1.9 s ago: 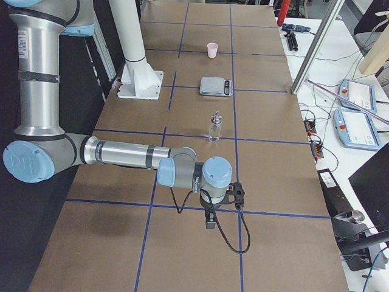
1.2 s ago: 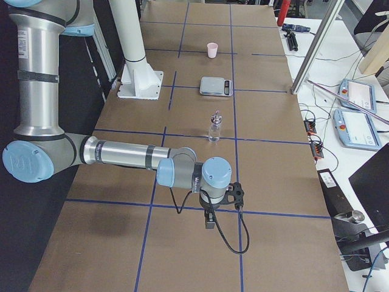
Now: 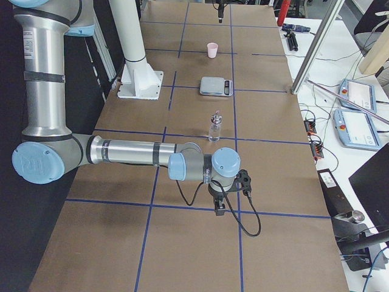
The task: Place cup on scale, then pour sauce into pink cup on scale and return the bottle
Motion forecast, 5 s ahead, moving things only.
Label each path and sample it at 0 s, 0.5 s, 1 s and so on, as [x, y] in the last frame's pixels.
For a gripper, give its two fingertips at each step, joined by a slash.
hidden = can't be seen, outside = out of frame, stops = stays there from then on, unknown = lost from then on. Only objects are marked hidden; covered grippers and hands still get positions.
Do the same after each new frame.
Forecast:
pink cup: [212, 50] [212, 50] [212, 50] [212, 50] [212, 50] [212, 50] [212, 50] [211, 47] [213, 49] [217, 57] [221, 64]
robot's left gripper: [223, 19]/[221, 24] [216, 31]/[217, 36] [215, 36]/[216, 42] [215, 39]/[215, 45] [214, 40]/[214, 46] [213, 42]/[213, 48] [213, 45]/[213, 47] [212, 44]/[212, 44] [212, 40]/[212, 40] [219, 46]/[219, 47] [219, 59]/[219, 59]
robot's right gripper: [213, 189]/[217, 210] [214, 188]/[218, 209] [216, 187]/[220, 208] [217, 186]/[220, 207] [217, 186]/[221, 207] [217, 186]/[221, 207] [217, 186]/[221, 207] [217, 185]/[220, 207] [217, 184]/[221, 205] stops

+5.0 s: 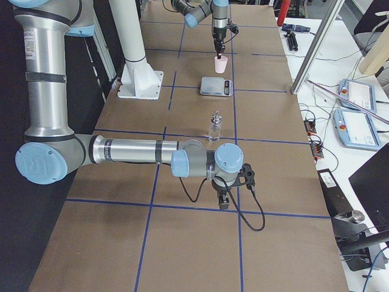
pink cup: [221, 64] [216, 72] [214, 75] stops
robot's left gripper: [219, 59]/[219, 59] [213, 69]/[213, 69] [212, 70]/[212, 70] [212, 70]/[212, 71] [210, 67]/[214, 72] [207, 56]/[210, 62] [206, 43]/[206, 48] [207, 41]/[207, 46] [212, 30]/[210, 36] [215, 22]/[212, 28] [215, 22]/[212, 28]
robot's right gripper: [217, 182]/[221, 203] [217, 182]/[221, 203] [217, 182]/[221, 203] [217, 182]/[221, 203] [217, 182]/[221, 203] [220, 174]/[222, 196] [218, 147]/[221, 165] [212, 118]/[214, 134] [209, 107]/[209, 121] [205, 103]/[205, 116] [201, 106]/[200, 118]

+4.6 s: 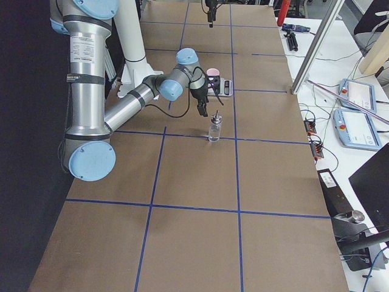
robot's right gripper: [204, 103]/[204, 116] [201, 106]/[200, 118] [203, 112]/[203, 124] [203, 121]/[204, 133] [203, 123]/[204, 135] [205, 123]/[206, 135] [207, 122]/[207, 134] [207, 118]/[207, 130] [207, 119]/[207, 131] [209, 120]/[208, 132] [211, 121]/[210, 133]

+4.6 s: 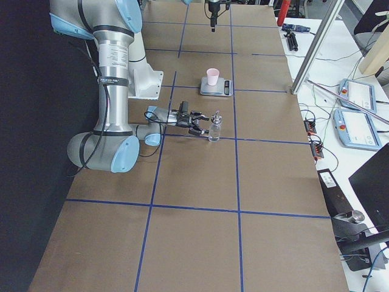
robot's right gripper: [209, 120]/[209, 132] [211, 121]/[211, 133] [213, 122]/[213, 134] [215, 121]/[214, 133] [216, 122]/[215, 134] [216, 122]/[216, 134] [217, 123]/[217, 135] [218, 124]/[217, 136] [218, 123]/[218, 135] [219, 124]/[219, 134] [220, 123]/[220, 131]

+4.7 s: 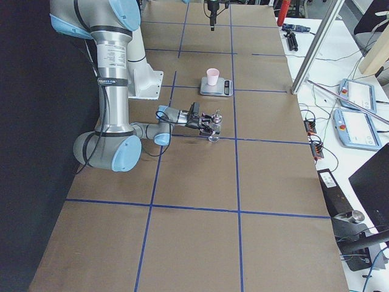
clear glass sauce bottle with metal spout: [215, 127] [216, 116] [216, 106] [217, 96] [219, 89] [219, 86] [219, 83] [218, 80] [219, 79] [218, 80] [218, 83]
robot's left gripper: [215, 25]/[213, 32] [215, 25]/[213, 32] [215, 25]/[213, 32] [215, 25]/[213, 31] [215, 23]/[213, 29] [219, 17]/[216, 24] [224, 8]/[220, 16] stops
robot's right gripper: [219, 124]/[219, 133] [220, 121]/[220, 129] [221, 106]/[221, 114] [220, 93]/[222, 99] [223, 90]/[226, 92] [225, 91]/[227, 91] [223, 86]/[224, 85] [222, 81]/[224, 79] [223, 80]/[224, 77] [223, 83]/[223, 79] [222, 86]/[222, 80]

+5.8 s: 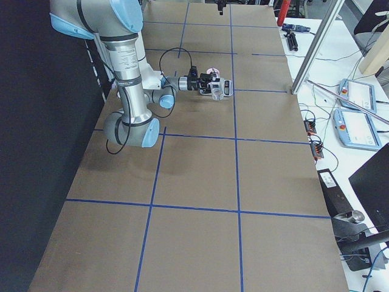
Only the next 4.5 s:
clear glass sauce bottle with metal spout: [216, 89] [215, 85] [215, 83] [215, 81] [215, 79] [215, 78] [215, 76] [217, 77] [220, 77] [224, 78]
robot's right gripper: [220, 88]/[220, 81] [220, 86]/[219, 78] [220, 84]/[218, 75] [220, 82]/[218, 73] [220, 81]/[218, 72] [220, 79]/[219, 71] [220, 79]/[219, 71] [220, 79]/[219, 73] [221, 75]/[222, 73] [227, 76]/[229, 77]

